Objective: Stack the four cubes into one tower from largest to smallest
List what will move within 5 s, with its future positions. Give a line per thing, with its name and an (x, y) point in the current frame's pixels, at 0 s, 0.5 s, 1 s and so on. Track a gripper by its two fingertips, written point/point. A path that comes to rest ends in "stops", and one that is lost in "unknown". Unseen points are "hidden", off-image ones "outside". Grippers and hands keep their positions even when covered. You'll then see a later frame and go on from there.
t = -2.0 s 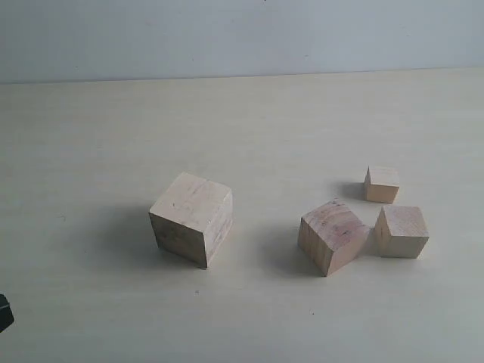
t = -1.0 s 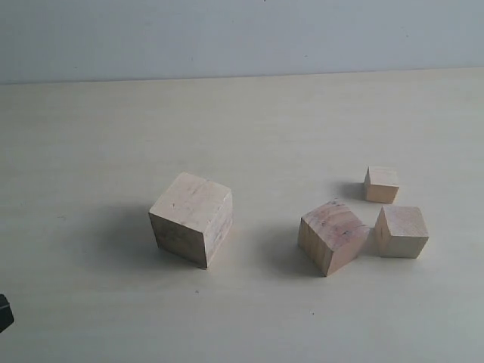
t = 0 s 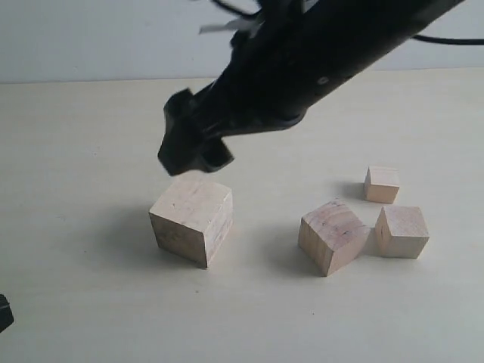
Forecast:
largest wooden cube: (192, 219) (192, 219) (192, 219) (207, 228) (213, 231) stops
second-largest reddish wooden cube: (334, 237) (334, 237) (334, 237) (334, 237) (334, 237) (334, 237) (334, 237) (334, 237) (334, 237) (311, 221) (273, 194)
robot's right gripper: (166, 169)/(238, 125) (163, 215)/(206, 155) (166, 236)/(199, 179) (202, 254)/(216, 203) (216, 258)/(216, 206) (217, 245)/(216, 189) (316, 213)/(307, 150) (353, 231)/(328, 170) (356, 256)/(320, 197) (343, 260)/(318, 214) (301, 211)/(302, 160)

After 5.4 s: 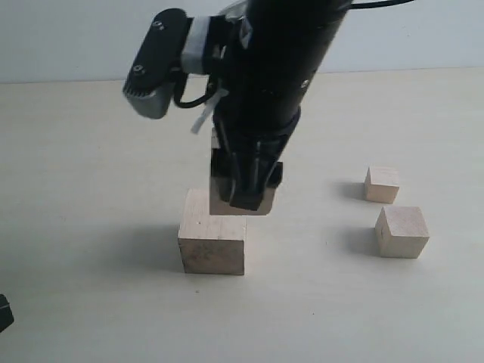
second-largest reddish wooden cube: (242, 172) (208, 197) (205, 197) (204, 199) (204, 202) stops
robot's right gripper: (233, 201)/(240, 143) (198, 225)/(207, 172) (194, 223)/(205, 172) (193, 226)/(205, 175) (194, 228)/(206, 178) (196, 236)/(214, 174) (209, 228)/(221, 164) (217, 222)/(224, 157) (220, 217)/(225, 153) (212, 228)/(221, 164) (209, 236)/(222, 171)

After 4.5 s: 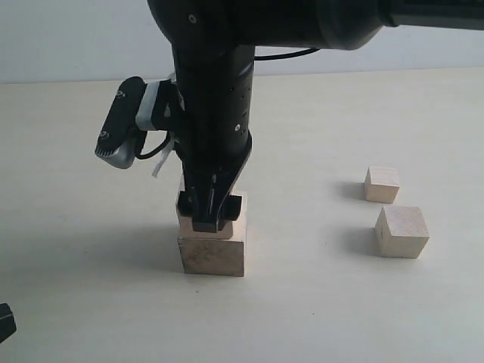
medium-small pale wooden cube: (402, 231) (402, 231) (402, 231) (402, 231) (402, 231) (402, 231) (392, 216) (345, 141) (281, 93) (233, 132) (207, 167)
robot's right gripper: (212, 228)/(221, 164) (209, 236)/(222, 171) (211, 224)/(224, 159) (375, 179)/(434, 146) (373, 228)/(435, 218) (376, 230)/(435, 222) (378, 235)/(420, 230) (370, 155)/(404, 127) (263, 124)/(280, 76) (196, 168)/(207, 121) (202, 189)/(213, 146)

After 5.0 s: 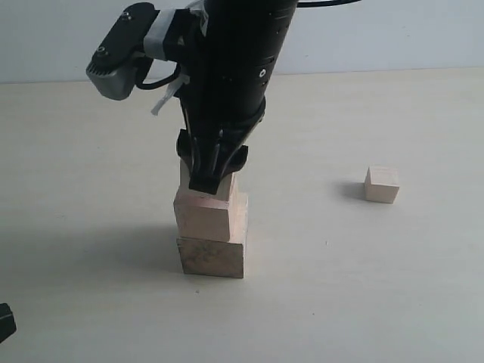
robot's right gripper: (202, 189)/(213, 146) (196, 195)/(207, 153) (204, 195)/(211, 152) (203, 197)/(210, 153) (202, 200)/(209, 157) (202, 200)/(209, 157) (201, 205)/(210, 147) (205, 145)/(222, 80) (360, 99)/(421, 70) (354, 157)/(406, 155) (358, 167)/(405, 173)

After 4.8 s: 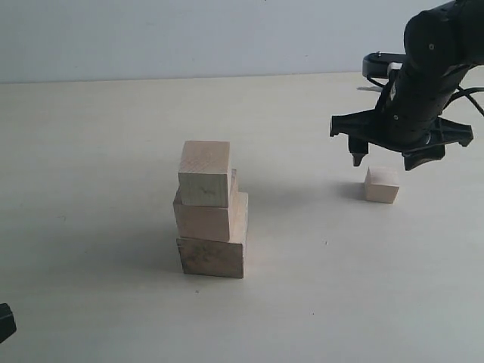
smallest wooden cube: (381, 185) (379, 185) (370, 131) (222, 101) (189, 114) (196, 129) (200, 136) (202, 137) (204, 138) (204, 141) (204, 142)
robot's right gripper: (357, 161)/(407, 166) (354, 177)/(400, 183) (366, 146)/(397, 138) (205, 99)/(214, 53) (177, 146)/(183, 102) (190, 156)/(194, 115) (193, 164)/(198, 125) (197, 161)/(202, 122) (197, 161)/(202, 122) (197, 167)/(202, 129) (196, 167)/(203, 129)

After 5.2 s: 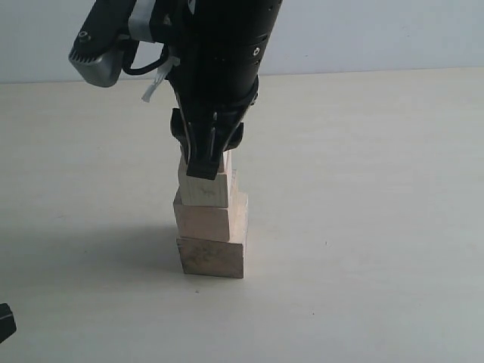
robot's right gripper: (196, 167)/(203, 129) (195, 176)/(204, 124) (201, 162)/(208, 109) (217, 87)/(231, 22) (382, 65)/(384, 62) (472, 158)/(472, 158) (482, 260)/(482, 260) (469, 289)/(470, 289) (473, 287)/(473, 287) outside outside

